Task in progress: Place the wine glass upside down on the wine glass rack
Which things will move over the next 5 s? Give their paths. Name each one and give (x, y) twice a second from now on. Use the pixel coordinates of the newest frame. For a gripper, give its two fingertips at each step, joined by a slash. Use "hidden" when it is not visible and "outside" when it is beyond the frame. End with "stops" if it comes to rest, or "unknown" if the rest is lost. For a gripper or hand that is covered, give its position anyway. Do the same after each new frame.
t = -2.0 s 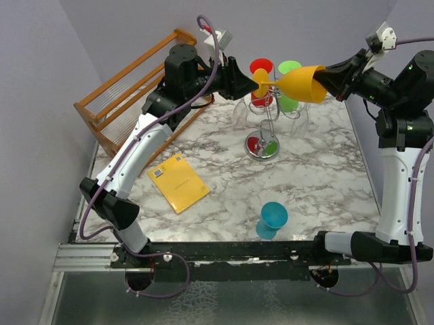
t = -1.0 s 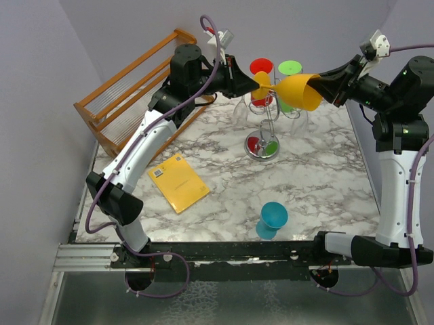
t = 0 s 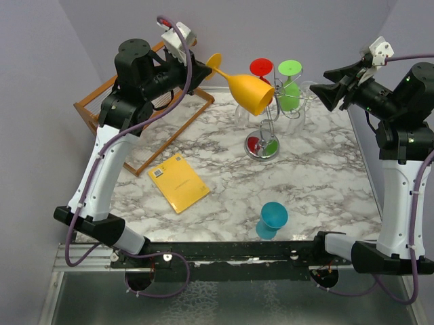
yellow wine glass: (244, 88) (257, 114) (267, 135) (267, 133) (266, 123) (263, 118) (261, 118) (258, 118) (257, 124) (259, 129) (260, 130)
robot's left gripper: (211, 68)/(211, 68) (230, 77)/(230, 77) (263, 105)/(263, 106) (269, 109)/(269, 110) (265, 101)/(265, 101) (260, 98)/(260, 99) (259, 98)/(259, 99) (256, 99)/(256, 99) (254, 101)/(254, 102) (255, 106)/(255, 107) (258, 108)/(258, 109)
robot's right gripper: (312, 84)/(324, 73) (320, 80)/(335, 69) (320, 82)/(335, 72) (320, 84)/(335, 74) (320, 86)/(335, 76) (320, 87)/(336, 76) (321, 87)/(337, 77) (319, 90)/(346, 74) (320, 92)/(349, 75) stops

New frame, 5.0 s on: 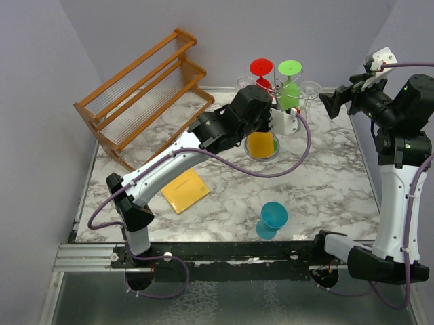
blue wine glass: (272, 220) (272, 220) (272, 220) (272, 220) (272, 220) (272, 220) (272, 220) (272, 220) (272, 220) (265, 211) (244, 174)
robot's left gripper: (258, 109)/(258, 110) (260, 110)/(260, 112) (262, 111)/(262, 115) (264, 113)/(265, 120) (266, 114)/(267, 131) (234, 116)/(239, 147) (213, 121)/(222, 149) (194, 118)/(206, 142) (179, 113)/(194, 135) (175, 114)/(191, 133) (160, 115)/(179, 121)
robot's right gripper: (321, 93)/(350, 77) (320, 94)/(349, 78) (320, 95)/(349, 79) (321, 95)/(350, 78) (324, 102)/(354, 82) (310, 140)/(328, 116) (297, 170)/(305, 150) (275, 206)/(273, 187) (270, 209)/(269, 200) (261, 196)/(261, 195) (240, 147)/(240, 146)

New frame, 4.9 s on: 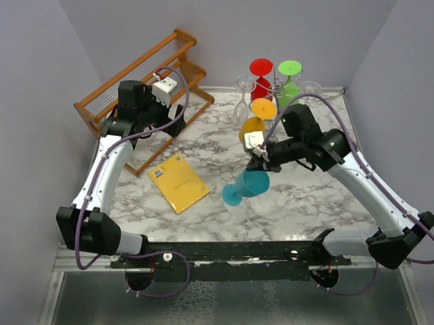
blue wine glass: (247, 186) (236, 139) (231, 114) (231, 113) (231, 113) (229, 116) (217, 107) (224, 126) (234, 146) (271, 147) (300, 136)
robot's left gripper: (166, 111)/(186, 124) (170, 110)/(183, 113) (198, 116)/(207, 118) (205, 116)/(209, 117) (207, 116)/(208, 116) (206, 116)/(206, 116) (191, 106)/(191, 106) (194, 106)/(195, 107) (211, 126)/(212, 126) (256, 120)/(256, 121) (290, 109)/(290, 109)
robot's right gripper: (247, 170)/(246, 169) (240, 113)/(240, 112) (241, 99)/(242, 97) (242, 97)/(242, 96) (241, 98)/(242, 97) (243, 102)/(244, 99) (258, 106)/(271, 86) (285, 100)/(305, 82) (297, 96)/(320, 79) (318, 95)/(343, 84) (327, 94)/(359, 85)

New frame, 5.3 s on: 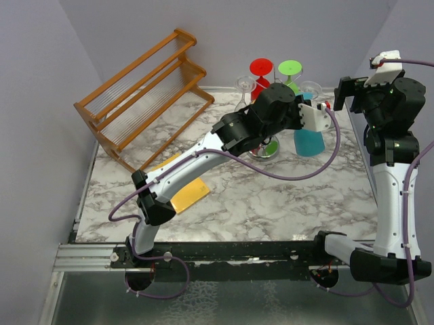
blue wine glass: (309, 129) (308, 124) (306, 120) (301, 120) (296, 121) (292, 124) (293, 131) (295, 132) (295, 131) (292, 132) (288, 133)
robot's left gripper: (296, 103)/(297, 104) (297, 98)/(298, 99) (296, 98)/(296, 99) (292, 99)/(292, 100) (286, 101)/(286, 101) (283, 104)/(283, 105) (287, 107)/(287, 107) (289, 108)/(289, 108) (291, 106)/(291, 108) (294, 110)/(294, 113) (298, 113)/(298, 118)

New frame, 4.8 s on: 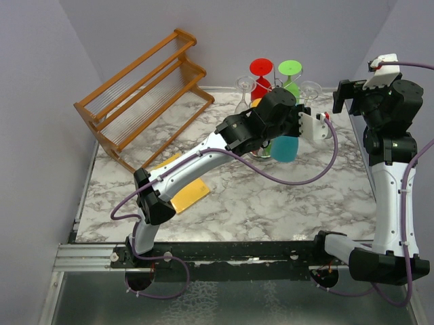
robot's left gripper: (297, 112)/(297, 117) (297, 116)/(297, 121) (300, 119)/(300, 128) (293, 122)/(294, 139) (251, 125)/(252, 158) (172, 93)/(196, 115) (123, 97)/(155, 101) (113, 94)/(146, 96) (115, 101)/(147, 104) (109, 109)/(142, 113) (109, 118)/(141, 122)
robot's right gripper: (335, 92)/(368, 88) (335, 92)/(368, 88) (335, 92)/(369, 88) (336, 95)/(369, 89) (337, 106)/(369, 95) (333, 107)/(364, 99) (333, 100)/(364, 94) (340, 101)/(375, 95) (340, 119)/(376, 113) (339, 127)/(374, 121) (338, 131)/(373, 126)

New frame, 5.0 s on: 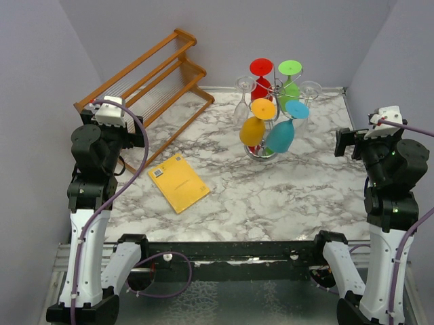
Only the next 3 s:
robot's left gripper: (109, 118)/(141, 122) (108, 121)/(140, 124) (104, 125)/(137, 128) (104, 128)/(137, 131) (107, 130)/(139, 133) (104, 130)/(136, 133) (103, 130)/(135, 132)
robot's right gripper: (338, 130)/(373, 125) (338, 131)/(373, 127) (332, 138)/(366, 130) (331, 140)/(366, 131) (330, 141)/(363, 132) (332, 140)/(366, 132) (336, 138)/(370, 133)

